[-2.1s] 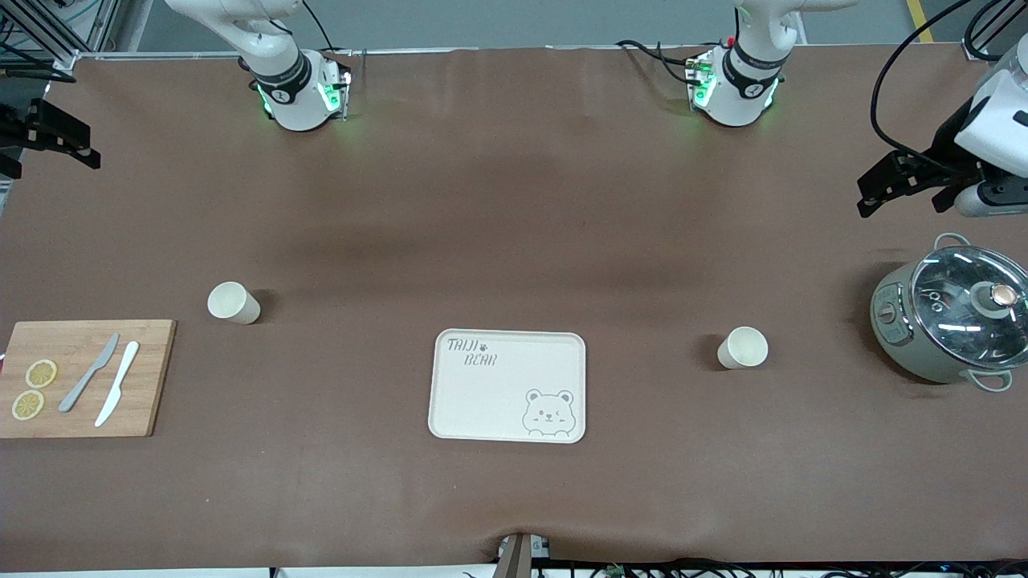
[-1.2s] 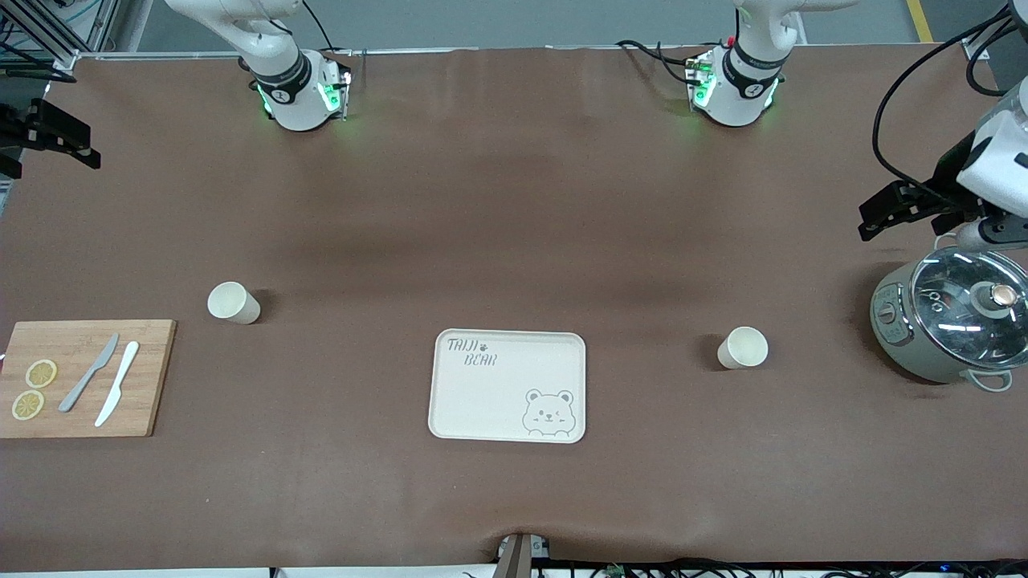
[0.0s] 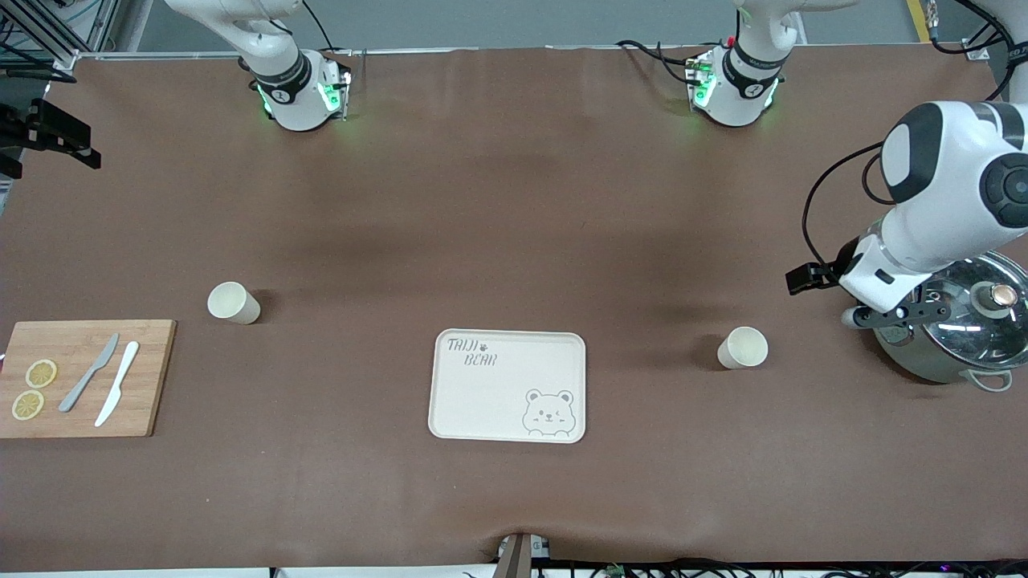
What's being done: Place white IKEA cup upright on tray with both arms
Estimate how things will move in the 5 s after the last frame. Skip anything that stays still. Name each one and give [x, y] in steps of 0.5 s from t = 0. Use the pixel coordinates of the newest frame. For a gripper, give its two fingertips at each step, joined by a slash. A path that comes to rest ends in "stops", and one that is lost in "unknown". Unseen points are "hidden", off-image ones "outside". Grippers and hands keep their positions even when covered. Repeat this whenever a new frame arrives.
white cup: [233, 303] [233, 303] [233, 303] [233, 303] [233, 303] [233, 303] [233, 303] [233, 303] [234, 301] [240, 311] [276, 328]
white cup: [742, 348] [742, 348] [742, 348] [742, 348] [742, 348] [733, 354] [721, 360] [703, 366] [627, 363] [585, 366] [569, 369]
robot's left gripper: [793, 290]/[845, 286] [779, 301]/[830, 297] [767, 309]/[815, 306] [757, 331]/[803, 328] [747, 346]/[789, 344] [750, 351]/[770, 349] [758, 351]/[759, 351] [720, 366]/[721, 366] [640, 357]/[641, 356] [595, 364]/[596, 364] [583, 364]/[584, 364]
robot's right gripper: [24, 172]/[97, 162] [20, 176]/[93, 167] [3, 184]/[75, 178] [49, 249]/[111, 245] [80, 299]/[135, 297] [136, 312]/[183, 311] [176, 301]/[217, 300] [206, 297]/[217, 296] [211, 299]/[212, 299] [212, 303]/[213, 303] [253, 321]/[254, 321]

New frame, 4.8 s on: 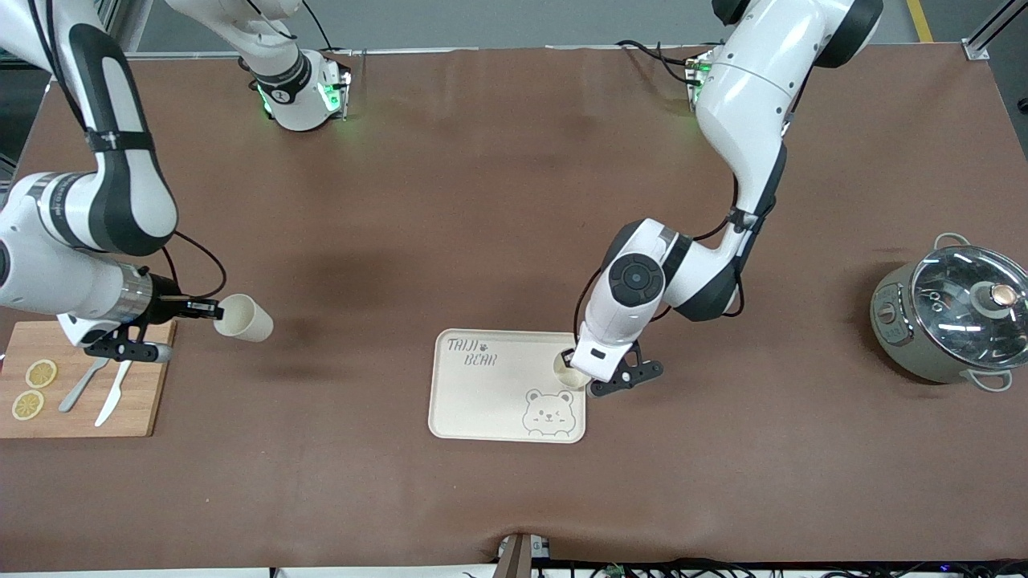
white cup: [244, 318] [311, 339] [400, 361] [431, 363] [462, 366] stops
robot's left gripper: [586, 364]/[587, 364] [580, 363]/[581, 363] [568, 364]/[579, 361] [562, 373]/[604, 359] [686, 335]/[742, 318] [832, 324]/[896, 312] [919, 308]/[991, 301] [927, 272]/[1003, 264] [917, 221]/[995, 215] [910, 186]/[989, 180] [893, 171]/[968, 168]
robot's right gripper: [220, 314]/[221, 314] [288, 330]/[289, 330] [381, 347]/[382, 348] [436, 361]/[436, 361] [453, 351]/[455, 352] [437, 337]/[460, 358] [380, 311]/[418, 345] [241, 262]/[286, 295] [96, 241]/[154, 258] [4, 193]/[74, 201] [29, 186]/[100, 182]

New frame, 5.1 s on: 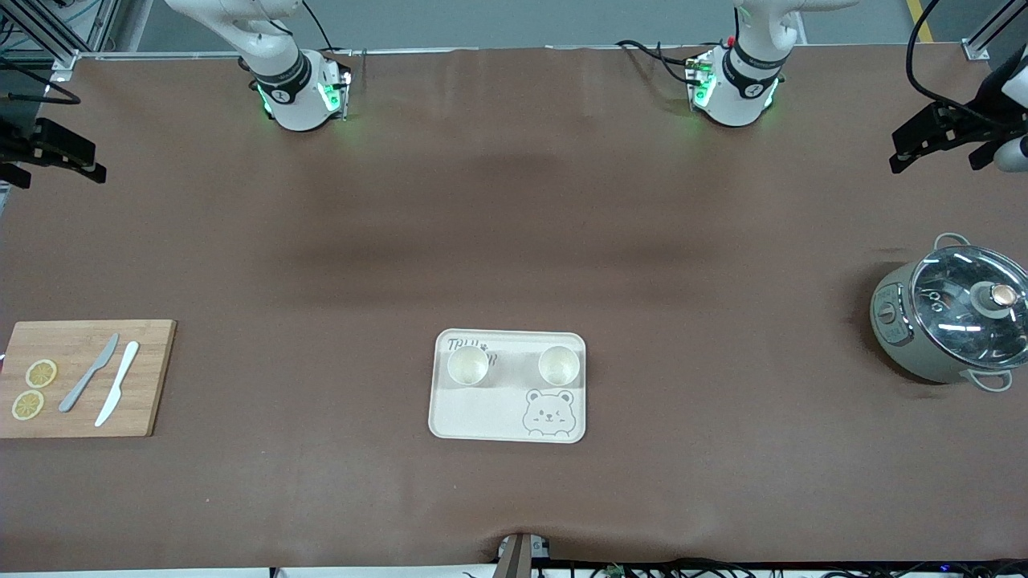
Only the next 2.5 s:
robot's left gripper: [895, 168]/[968, 165] [887, 167]/[958, 165] [887, 166]/[959, 164] [889, 165]/[960, 163] [869, 154]/[941, 153] [869, 153]/[942, 151]

